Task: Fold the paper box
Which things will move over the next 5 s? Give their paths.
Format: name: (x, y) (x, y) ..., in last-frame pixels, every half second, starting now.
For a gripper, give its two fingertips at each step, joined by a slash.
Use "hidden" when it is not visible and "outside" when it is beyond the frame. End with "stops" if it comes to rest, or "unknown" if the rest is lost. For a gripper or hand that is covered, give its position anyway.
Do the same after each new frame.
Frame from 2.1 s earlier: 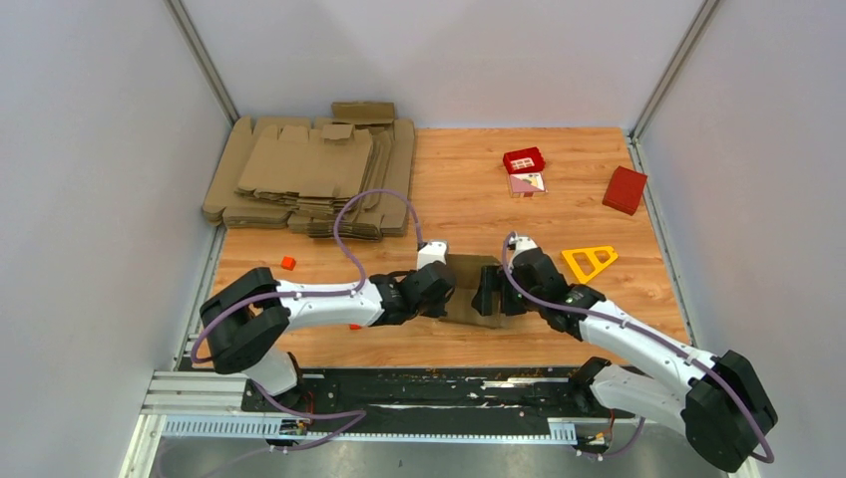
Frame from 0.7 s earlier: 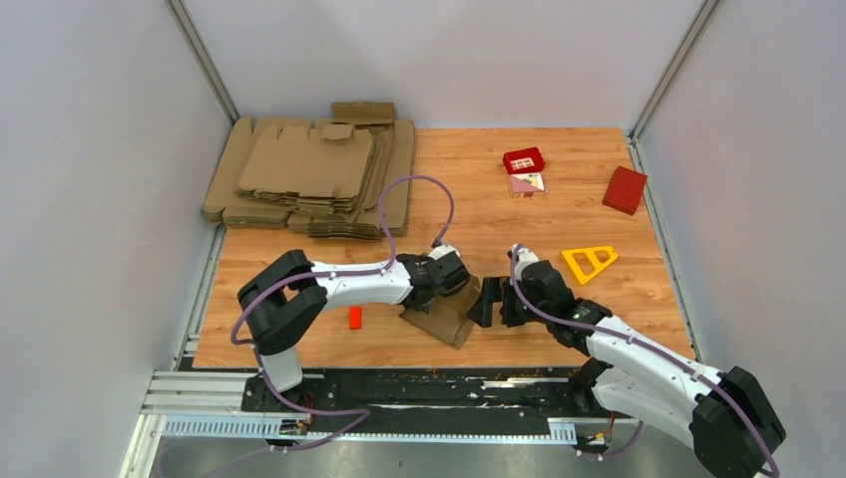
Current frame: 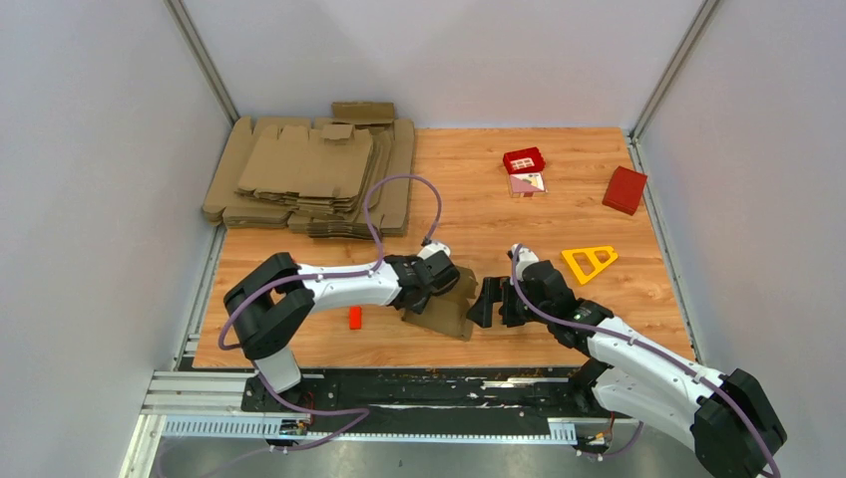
robot's right gripper: (467, 315)/(497, 310) (468, 315)/(497, 311) (468, 315)/(497, 311) (468, 316)/(498, 312) (466, 318)/(495, 317) (459, 317)/(482, 324) (450, 311)/(469, 318) (454, 306)/(462, 309) (447, 314)/(459, 317) stops

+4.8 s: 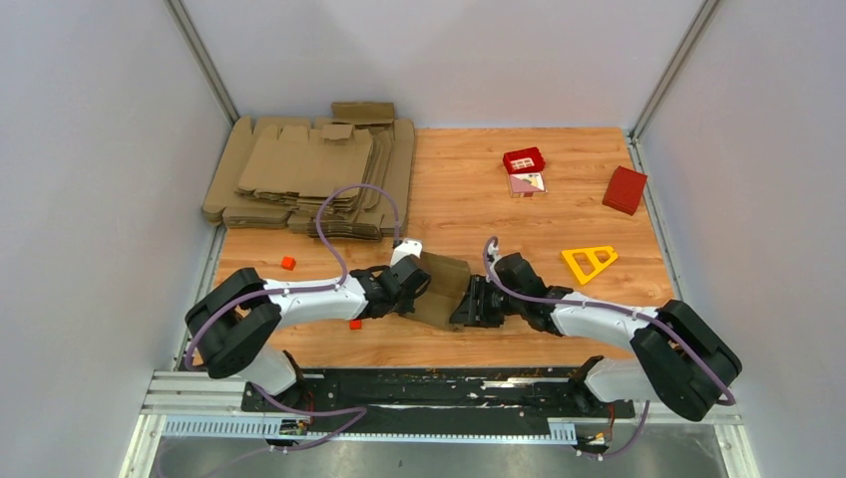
robot's left gripper: (405, 299)/(405, 299) (405, 298)/(405, 298) (407, 299)/(407, 299) (412, 299)/(412, 299) (415, 300)/(415, 300) (416, 301)/(416, 301) (412, 301)/(412, 301) (412, 301)/(412, 301) (414, 309)/(414, 309) (408, 310)/(417, 309) (381, 302)/(407, 308)
robot's right gripper: (450, 319)/(461, 322) (452, 310)/(465, 312) (463, 311)/(476, 312) (475, 324)/(486, 327) (469, 314)/(477, 316) (463, 316)/(469, 318) (457, 315)/(463, 316) (457, 313)/(464, 314) (465, 302)/(471, 302) (472, 302)/(473, 302) (477, 301)/(478, 301)

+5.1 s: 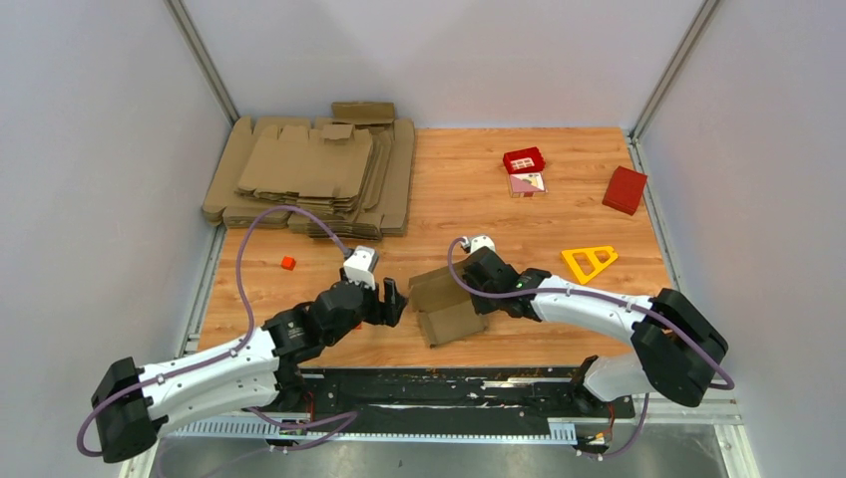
brown cardboard box: (447, 304) (447, 302) (447, 300) (449, 298) (450, 298) (451, 298) (451, 298) (452, 294) (452, 298) (464, 296) (469, 294)
robot's left gripper: (380, 289)/(406, 297) (410, 292)/(420, 296) (422, 292)/(422, 292) (424, 293)/(424, 293) (423, 292)/(423, 292) (424, 292)/(424, 292) (424, 292)/(424, 292) (414, 287)/(426, 296) (414, 290)/(417, 292) (436, 278)/(438, 279) (433, 278)/(439, 284)
robot's right gripper: (475, 301)/(476, 301) (470, 301)/(473, 300) (468, 308)/(483, 302) (478, 306)/(491, 300) (478, 300)/(479, 299) (473, 300)/(485, 294) (473, 295)/(481, 291) (473, 292)/(480, 289) (460, 288)/(493, 275) (468, 259)/(500, 249) (471, 263)/(499, 254)

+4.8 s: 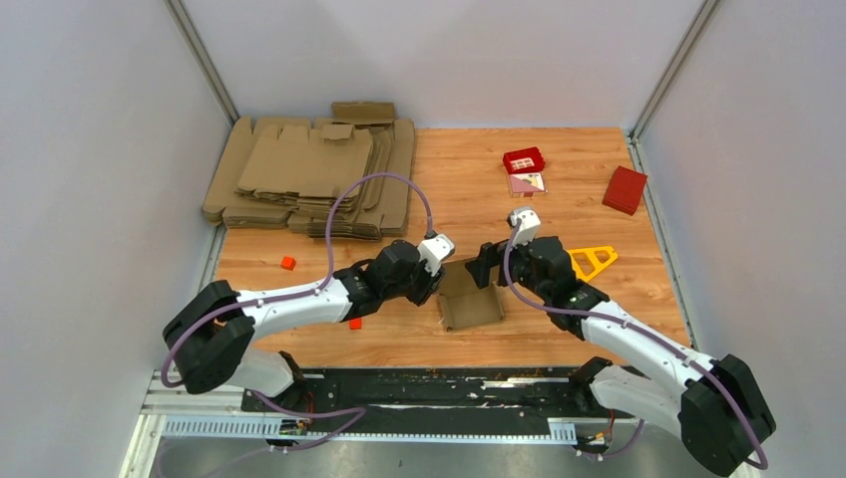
brown cardboard box: (469, 294) (469, 293) (468, 292) (462, 292) (455, 292) (453, 291) (454, 292) (458, 296) (461, 278) stops
robot's left gripper: (430, 278)/(438, 287) (436, 276)/(438, 279) (439, 278)/(439, 278) (434, 274)/(434, 274) (428, 274)/(428, 274) (428, 272)/(428, 272) (428, 272)/(436, 273) (429, 283)/(431, 284) (430, 271)/(433, 272) (437, 252)/(445, 254) (424, 259)/(440, 265)
robot's right gripper: (467, 263)/(497, 253) (477, 260)/(501, 253) (492, 264)/(500, 262) (483, 271)/(488, 269) (479, 272)/(481, 271) (478, 273)/(479, 273) (479, 273)/(479, 273) (477, 273)/(478, 272) (475, 261)/(478, 260) (467, 260)/(477, 256) (480, 258)/(501, 252)

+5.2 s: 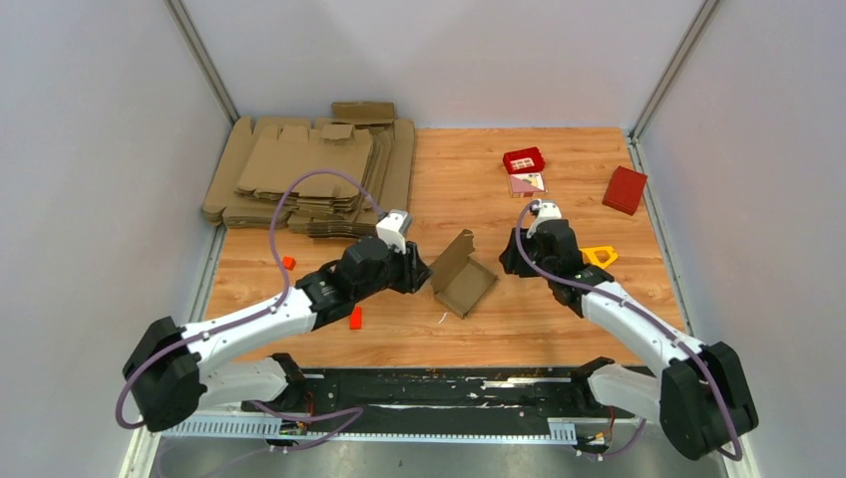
brown cardboard box: (463, 275) (461, 275) (452, 276) (452, 276) (452, 276) (452, 275) (449, 274) (449, 277) (448, 282) (449, 289) (456, 296)
robot's left gripper: (423, 268)/(432, 271) (412, 311)/(412, 311) (418, 303)/(418, 303) (405, 272)/(409, 272) (416, 251)/(422, 253) (423, 253)/(425, 254) (426, 253)/(426, 253) (424, 259)/(424, 259) (424, 266)/(424, 266) (425, 277)/(425, 277) (427, 292)/(429, 293)
robot's right gripper: (500, 258)/(513, 258) (492, 267)/(493, 267) (483, 300)/(483, 300) (495, 284)/(514, 283) (484, 263)/(502, 260) (481, 260)/(484, 259) (479, 258)/(480, 258) (476, 259)/(477, 259) (475, 268)/(476, 268) (477, 276)/(477, 276) (478, 280)/(479, 280)

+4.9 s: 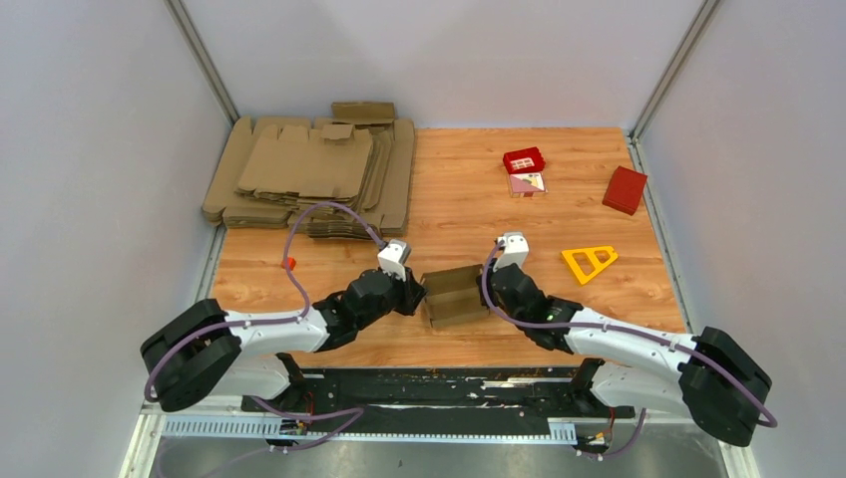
robot's left gripper: (427, 288)/(428, 289) (433, 304)/(433, 304) (431, 310)/(438, 315) (408, 290)/(433, 312) (429, 278)/(449, 301) (438, 288)/(455, 315) (439, 292)/(450, 311) (439, 291)/(447, 306) (450, 302)/(453, 310) (453, 303)/(456, 310) (445, 299)/(457, 327)
robot's right gripper: (478, 279)/(479, 279) (480, 283)/(481, 283) (481, 286)/(482, 285) (480, 286)/(481, 286) (477, 287)/(477, 286) (474, 286)/(475, 286) (472, 288)/(481, 286) (480, 293)/(501, 287) (485, 300)/(508, 293) (489, 291)/(510, 288) (482, 284)/(491, 283)

